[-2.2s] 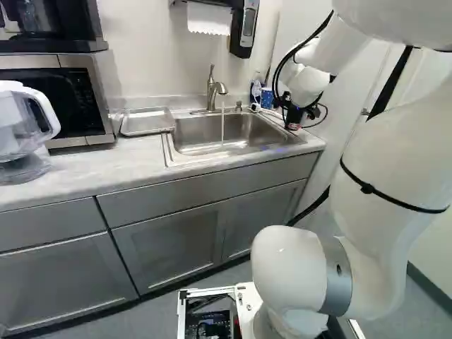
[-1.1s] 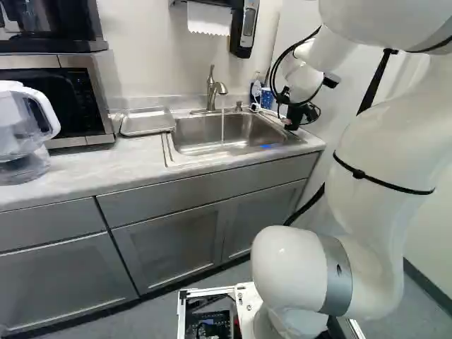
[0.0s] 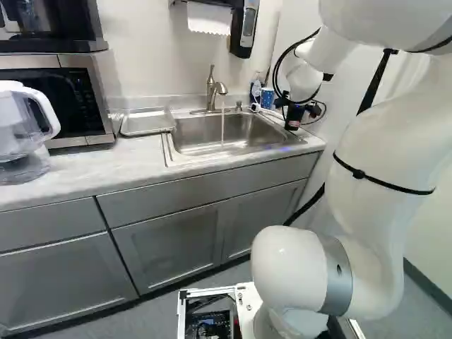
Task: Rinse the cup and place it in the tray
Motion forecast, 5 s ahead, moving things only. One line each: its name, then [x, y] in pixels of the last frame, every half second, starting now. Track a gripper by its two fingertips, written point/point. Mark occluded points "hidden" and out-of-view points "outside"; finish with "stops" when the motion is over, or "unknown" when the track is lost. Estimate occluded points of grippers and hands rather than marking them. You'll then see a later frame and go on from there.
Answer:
dark cup: [294, 118] [294, 118] [294, 118] [293, 118] [292, 118] [292, 118] [292, 110] [287, 105] [279, 106] [272, 112] [266, 118]
black robot gripper: [282, 108]/[307, 112] [282, 108]/[307, 112] [283, 109]/[307, 113] [284, 110]/[305, 113] [284, 111]/[302, 114] [285, 111]/[302, 113] [285, 103]/[302, 106] [280, 97]/[297, 100] [271, 99]/[288, 102] [264, 105]/[282, 108] [257, 111]/[275, 114]

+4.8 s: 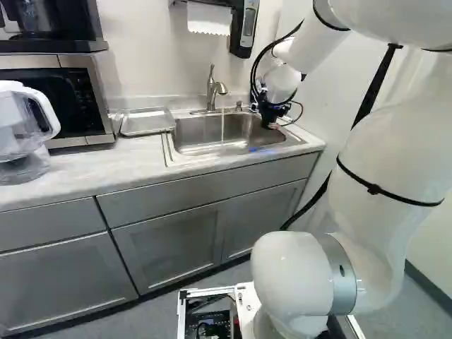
dark cup: [269, 117] [262, 120] [259, 120] [257, 121] [253, 122] [245, 123] [238, 124] [231, 124] [223, 122] stops
black robot gripper: [261, 109]/[278, 112] [254, 113]/[272, 115] [251, 113]/[268, 115] [248, 114]/[266, 116] [244, 115]/[262, 116] [236, 116]/[255, 118] [229, 117]/[248, 118] [222, 116]/[241, 117] [214, 116]/[233, 116] stops

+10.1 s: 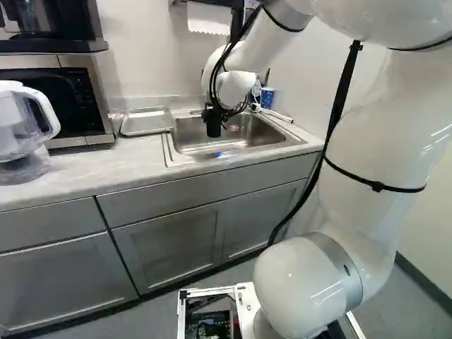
dark cup: [213, 122] [203, 118] [198, 111] [195, 103] [193, 95] [193, 92] stops
black robot gripper: [203, 116]/[223, 115] [193, 111]/[213, 110] [187, 104]/[208, 103] [184, 95]/[205, 95] [182, 87]/[203, 86] [182, 84]/[203, 83] [182, 83]/[203, 85] [182, 82]/[202, 88] [183, 81]/[202, 91] [186, 80]/[201, 94] [190, 79]/[200, 97]

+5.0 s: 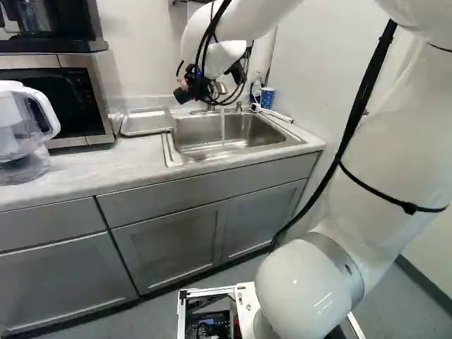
black robot gripper: [190, 79]/[200, 97] [193, 78]/[198, 98] [196, 78]/[196, 99] [199, 78]/[195, 99] [203, 81]/[194, 100] [203, 81]/[194, 100] [202, 80]/[194, 100] [198, 78]/[196, 99] [196, 78]/[197, 99] [192, 78]/[199, 98] [188, 79]/[201, 95]

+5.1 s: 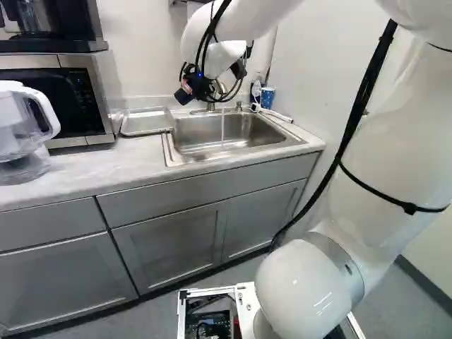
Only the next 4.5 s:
dark cup: [189, 92] [190, 92] [191, 93] [191, 92] [192, 92] [183, 91] [174, 89] [164, 89] [160, 90] [160, 96]
black robot gripper: [187, 79]/[201, 95] [185, 81]/[202, 91] [182, 82]/[202, 88] [182, 83]/[203, 86] [182, 83]/[203, 84] [172, 82]/[193, 83] [163, 82]/[184, 81] [153, 81]/[174, 80] [148, 83]/[169, 82] [149, 90]/[170, 88]

